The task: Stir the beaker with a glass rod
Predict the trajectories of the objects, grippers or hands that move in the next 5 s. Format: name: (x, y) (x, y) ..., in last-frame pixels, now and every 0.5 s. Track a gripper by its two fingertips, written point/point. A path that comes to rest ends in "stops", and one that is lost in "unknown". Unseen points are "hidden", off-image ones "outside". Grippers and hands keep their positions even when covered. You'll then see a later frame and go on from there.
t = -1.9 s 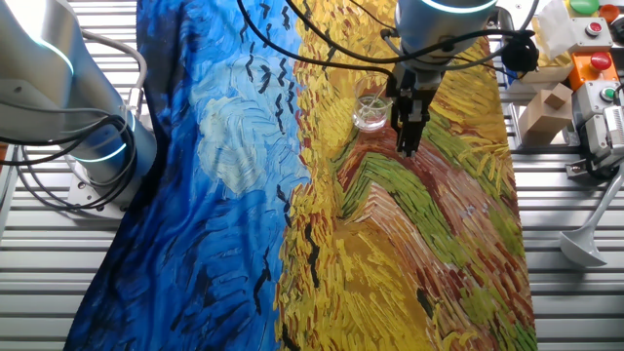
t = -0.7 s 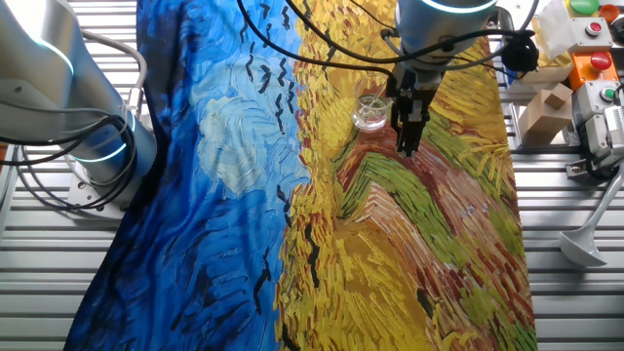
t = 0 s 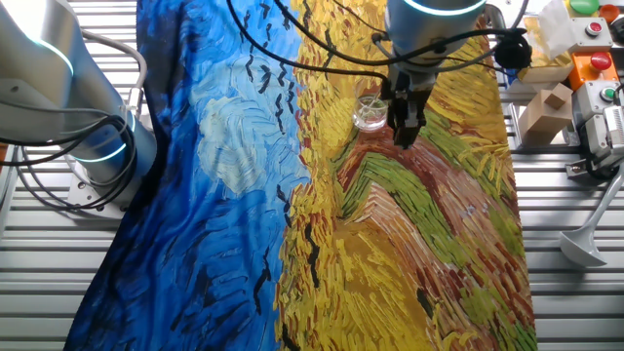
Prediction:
gripper: (394, 104)/(400, 144) (398, 117)/(399, 130) (402, 122)/(402, 122) (413, 103)/(413, 103) (419, 76)/(419, 76) (418, 68)/(418, 68) (421, 66)/(421, 66) (420, 67)/(420, 67) (418, 68)/(418, 68) (424, 54)/(424, 54) (422, 29)/(423, 30)

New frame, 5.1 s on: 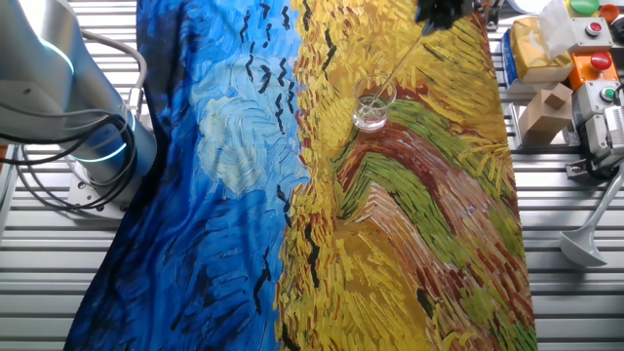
clear glass beaker: (373, 103) (373, 103) (373, 103) (373, 103) (373, 103) (373, 103) (352, 95) (352, 87) stops
glass stirring rod: (403, 60) (403, 60) (403, 60) (403, 60) (404, 59) (404, 57) (396, 50) stops
gripper: (423, 22)/(426, 28) (432, 3)/(437, 12) (431, 1)/(436, 9) (433, 1)/(437, 9) (440, 0)/(444, 9) (440, 3)/(444, 11) (441, 5)/(444, 9) (442, 6)/(444, 9) (442, 6)/(444, 9) (441, 3)/(443, 6) (441, 1)/(443, 3)

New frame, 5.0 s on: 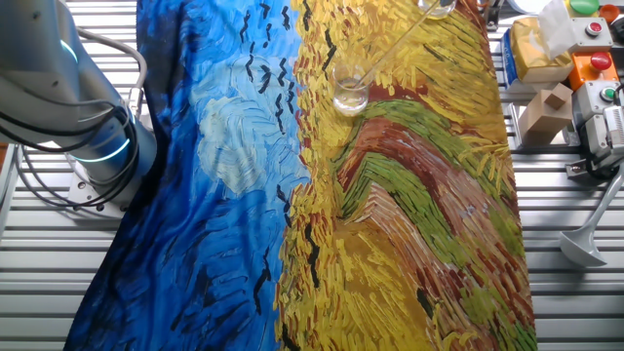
gripper: (441, 1)/(443, 3) outside outside outside outside outside outside outside outside outside outside

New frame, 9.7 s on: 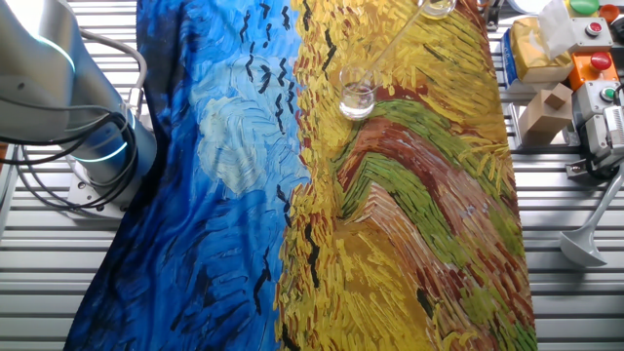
glass stirring rod: (392, 46) (394, 46) (393, 46) (393, 47) (394, 50) (396, 52) (397, 53) (398, 55) stops
gripper: outside outside outside outside/(436, 1) (435, 1)/(436, 4) (438, 6)/(439, 9) (439, 9)/(441, 12) (440, 12)/(441, 15) stops

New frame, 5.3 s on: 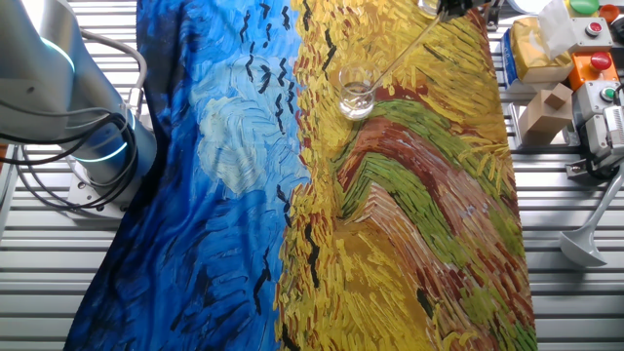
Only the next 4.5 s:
glass stirring rod: (398, 59) (401, 66) (403, 71) stops
gripper: (442, 16)/(443, 19) (442, 17)/(443, 20) (440, 15)/(445, 24) (440, 14)/(445, 23) (439, 18)/(445, 27) (429, 40)/(436, 49) (430, 69)/(438, 78) (430, 71)/(438, 80) (432, 74)/(435, 78) (441, 100)/(441, 100)

